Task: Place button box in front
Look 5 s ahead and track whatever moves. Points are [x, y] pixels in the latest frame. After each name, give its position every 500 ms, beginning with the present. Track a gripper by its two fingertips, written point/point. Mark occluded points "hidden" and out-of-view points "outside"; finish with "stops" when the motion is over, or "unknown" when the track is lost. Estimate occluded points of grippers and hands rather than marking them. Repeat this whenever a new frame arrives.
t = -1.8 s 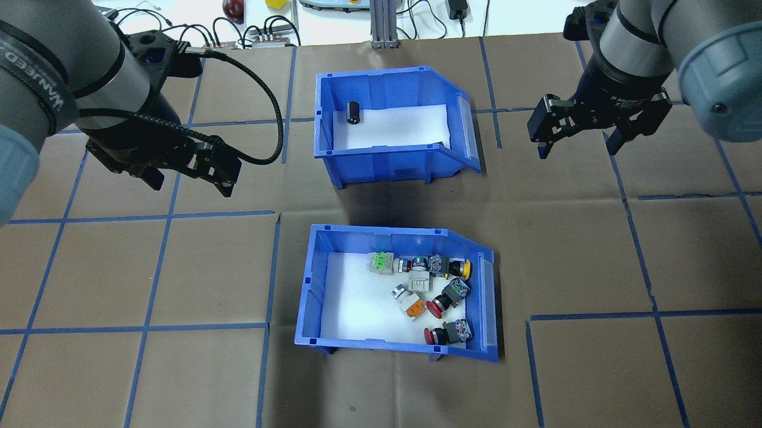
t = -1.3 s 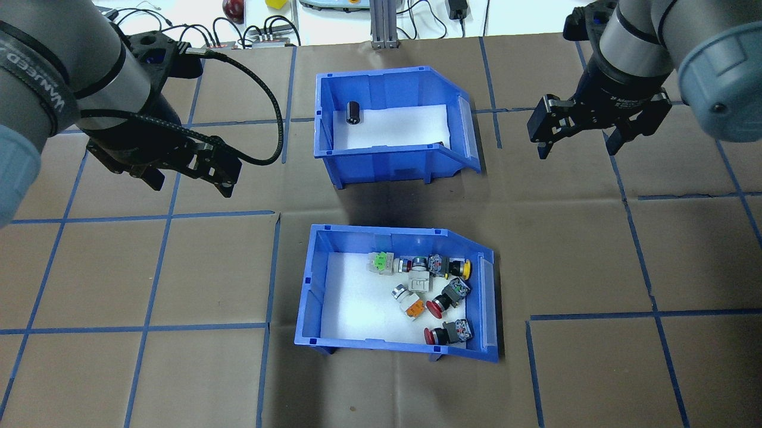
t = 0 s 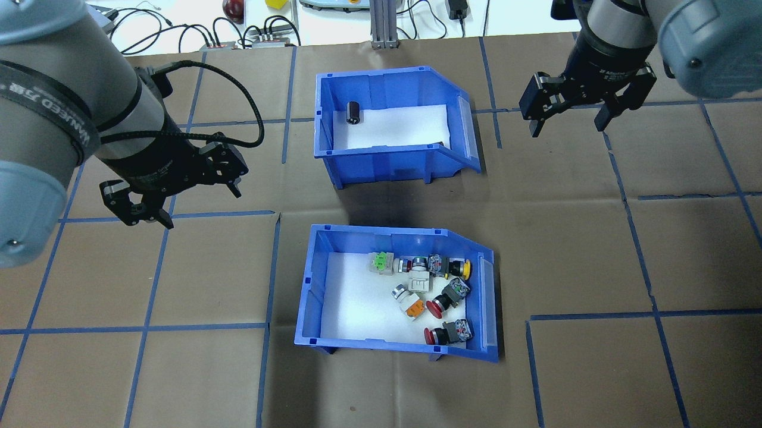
blue bin with push buttons: [396, 291] [396, 291] [396, 291] [396, 291] [396, 291] [396, 291] [396, 291] [399, 285] [401, 269] [382, 221] [370, 170]
blue bin with black capacitors: [395, 126] [395, 126] [395, 126] [395, 126] [395, 126] [395, 126] [395, 126] [402, 116] [431, 91] [516, 78] [594, 77]
robot's left gripper: [172, 220]/[234, 192] [201, 293]/[242, 242] [266, 362]/[286, 302] [350, 371]/[358, 313] [362, 373]/[370, 320] [366, 375]/[373, 326] [382, 342]/[382, 340] [384, 338]/[384, 338] [383, 325]/[383, 325] [361, 274]/[361, 274] [339, 215]/[339, 215]
robot's right gripper: [534, 132]/[595, 126] [503, 107]/[552, 85] [434, 120]/[459, 82] [399, 138]/[403, 97] [383, 159]/[382, 121] [380, 176]/[379, 149] [379, 168]/[379, 162] [382, 142]/[382, 140] [413, 110]/[413, 109] [510, 79]/[510, 78] [603, 84]/[603, 83]

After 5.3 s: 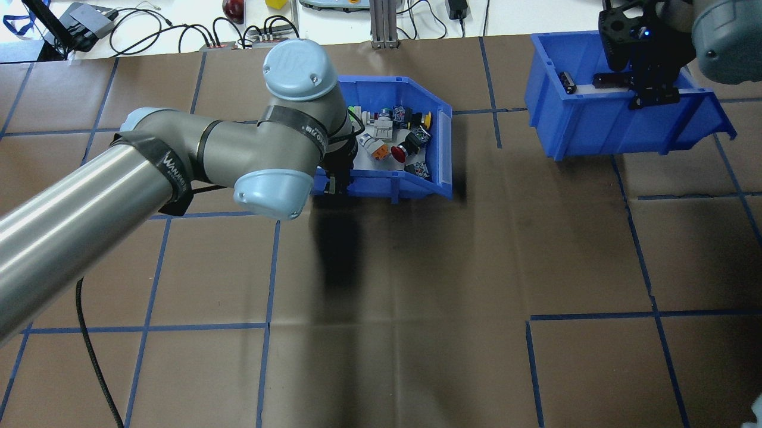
blue bin with push buttons: [377, 138] [390, 110] [396, 110] [399, 114] [400, 117] stops
blue bin with black capacitors: [624, 95] [628, 117] [627, 127] [626, 133] [625, 143] [623, 167] [617, 197] [600, 217] [563, 224] [519, 233] [481, 239]
robot's left gripper: [349, 181]/[349, 181] [372, 147]/[372, 147] [382, 150]/[382, 149] [387, 155]/[387, 152] [389, 158]/[389, 154] [388, 170]/[390, 140] [387, 168]/[389, 134] [357, 164]/[372, 126] [290, 168]/[336, 136] [190, 203]/[258, 197] [161, 229]/[228, 228]
robot's right gripper: [632, 104]/[632, 102] [640, 130]/[640, 129] [636, 143]/[636, 142] [636, 147]/[636, 146] [637, 159]/[637, 158] [636, 186]/[636, 185] [631, 225]/[631, 223] [612, 245]/[612, 243] [566, 254]/[566, 252] [513, 269]/[513, 266] [469, 280]/[469, 277]

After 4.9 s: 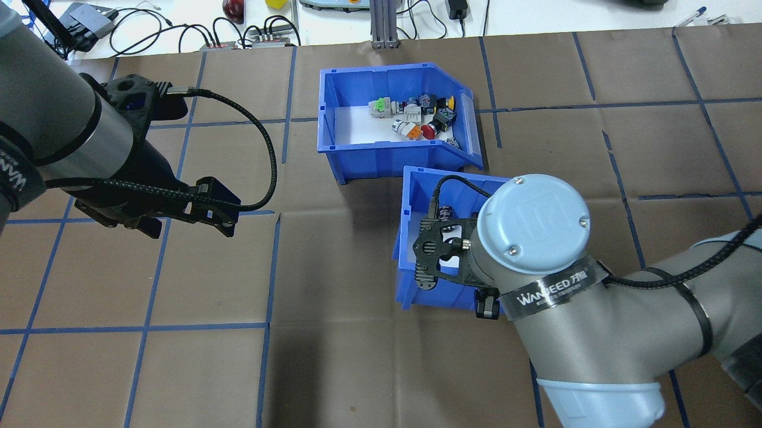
blue bin with black capacitors: [489, 239] [457, 239] [440, 239] [439, 242] [438, 248] stops
robot's left gripper: [161, 231]/[229, 230] [169, 201]/[233, 204] [174, 187]/[237, 191] [177, 175]/[239, 180] [172, 173]/[234, 178] [171, 177]/[234, 181] [167, 176]/[230, 180] [159, 177]/[221, 181] stops
robot's right gripper: [479, 278]/[479, 275] [446, 277]/[447, 274] [423, 271]/[423, 267] [422, 282]/[422, 264] [424, 307]/[425, 251] [436, 307]/[439, 249] [475, 273]/[487, 216] [525, 221]/[561, 173] [556, 178]/[617, 152] [546, 172]/[611, 169] [537, 153]/[601, 154]

